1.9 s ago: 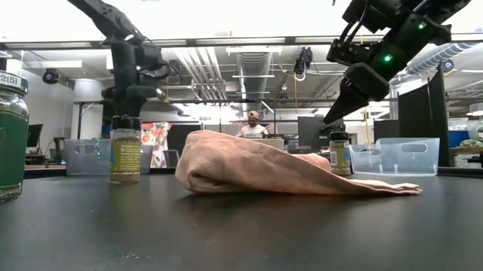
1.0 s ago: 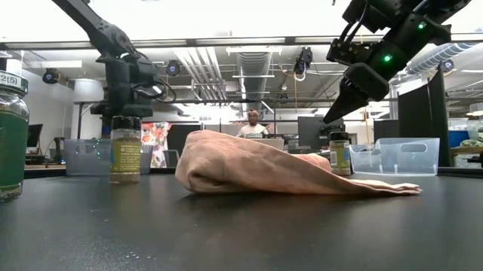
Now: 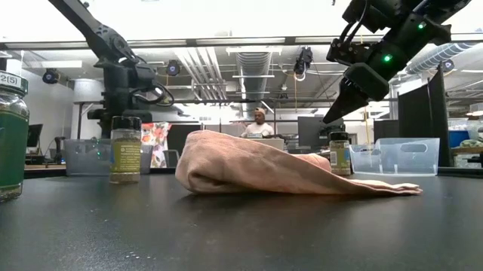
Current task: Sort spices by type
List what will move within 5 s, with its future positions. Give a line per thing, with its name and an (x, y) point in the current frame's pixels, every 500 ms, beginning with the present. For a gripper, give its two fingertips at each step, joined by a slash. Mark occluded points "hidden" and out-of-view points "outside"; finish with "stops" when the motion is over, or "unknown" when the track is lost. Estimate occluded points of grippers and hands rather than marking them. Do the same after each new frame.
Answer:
left gripper: (115, 154)/(128, 153) (114, 156)/(128, 154) (113, 157)/(128, 155) (113, 157)/(129, 155) (112, 157)/(129, 155) (112, 157)/(129, 155) (112, 157)/(129, 155) (123, 131)/(137, 129) (132, 101)/(143, 97) (155, 65)/(163, 56) (154, 56)/(162, 46)
right gripper: (325, 124)/(323, 120) (325, 124)/(323, 120) (325, 124)/(323, 120) (325, 124)/(323, 120) (325, 124)/(323, 120) (325, 124)/(323, 120) (325, 124)/(323, 120) (322, 122)/(320, 118) (320, 120)/(318, 116) (315, 105)/(314, 101) (312, 99)/(311, 94)

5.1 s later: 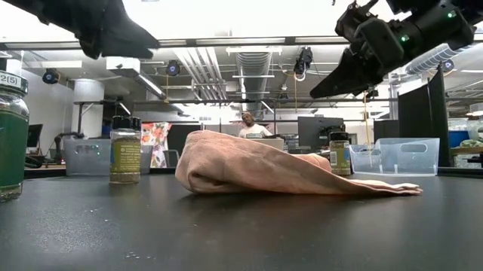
left gripper: (152, 56)/(160, 45) (169, 56)/(176, 47) (186, 57)/(191, 49) (202, 51)/(205, 43) (205, 73)/(208, 68) (202, 64)/(205, 60) (168, 41)/(167, 32) (158, 53)/(157, 44) (162, 39)/(160, 31) (153, 49)/(151, 40) (148, 54)/(145, 44)
right gripper: (312, 98)/(310, 93) (311, 95)/(309, 90) (309, 92)/(308, 87) (309, 90)/(307, 85) (310, 91)/(309, 87) (309, 95)/(306, 91) (306, 98)/(304, 93) (307, 99)/(305, 95) (307, 99)/(305, 95) (311, 106)/(309, 102) (312, 109)/(310, 105)

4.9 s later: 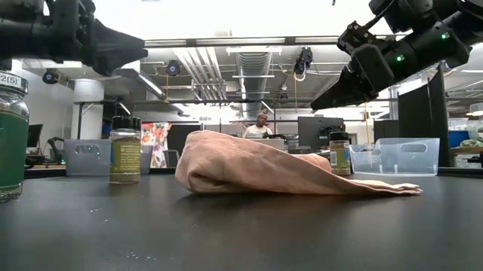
left gripper: (148, 53)/(145, 43) (147, 59)/(145, 47) (146, 65)/(144, 51) (145, 71)/(147, 59) (145, 74)/(147, 62) (146, 74)/(148, 62) stops
right gripper: (312, 109)/(310, 105) (312, 109)/(310, 105) (311, 105)/(309, 101) (310, 14)/(311, 12) (357, 66)/(360, 60) (405, 60)/(403, 55) (470, 72)/(470, 66) (481, 73)/(481, 69) (481, 75)/(481, 72) outside (481, 90)/(481, 84)

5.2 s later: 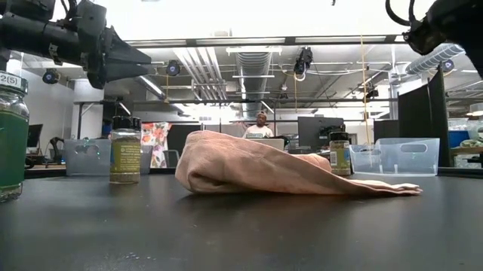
right gripper: (481, 90)/(481, 84) (481, 95)/(481, 90) (481, 95)/(481, 90) (478, 90)/(481, 87) (475, 86)/(481, 84) (475, 86)/(481, 84) (475, 90)/(481, 88) (478, 103)/(481, 100) (481, 116)/(481, 112) (481, 120)/(481, 115) (467, 120)/(467, 114)

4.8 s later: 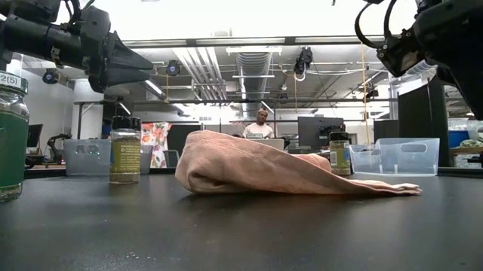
left gripper: (150, 77)/(153, 66) (150, 78)/(154, 66) (149, 69)/(150, 50) (158, 41)/(157, 17) (142, 36)/(138, 14) (123, 44)/(117, 25) (123, 47)/(120, 32) (125, 53)/(125, 42) (125, 57)/(126, 46) (123, 60)/(124, 46) (122, 70)/(122, 54)
right gripper: (480, 120)/(481, 115) (442, 122)/(434, 113) (372, 110)/(370, 102) (326, 92)/(322, 85) (315, 95)/(311, 88) (324, 105)/(319, 98) stops

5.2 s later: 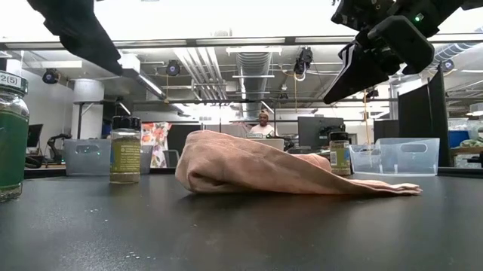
spice jar with olive-green label and black lid: (125, 150) (125, 150) (125, 150) (126, 150) (128, 150) (149, 116) (181, 89) (214, 70) (246, 64) (252, 63) (252, 62)
left gripper: (122, 75)/(121, 57) (127, 99)/(131, 90) (128, 123)/(129, 114) (135, 134)/(133, 125) (139, 134)/(139, 126) (157, 101)/(159, 93) (186, 73)/(188, 66) (218, 51)/(219, 45) (254, 41)/(254, 34) (259, 41)/(260, 34) (259, 41)/(263, 33)
right gripper: (327, 104)/(321, 98) (327, 104)/(321, 98) (327, 104)/(321, 98) (326, 104)/(320, 98) (325, 103)/(319, 97) (318, 98)/(315, 93) (298, 85)/(294, 78) (273, 72)/(267, 60) (242, 93)/(246, 85) (243, 87)/(245, 84) (243, 84)/(245, 81)

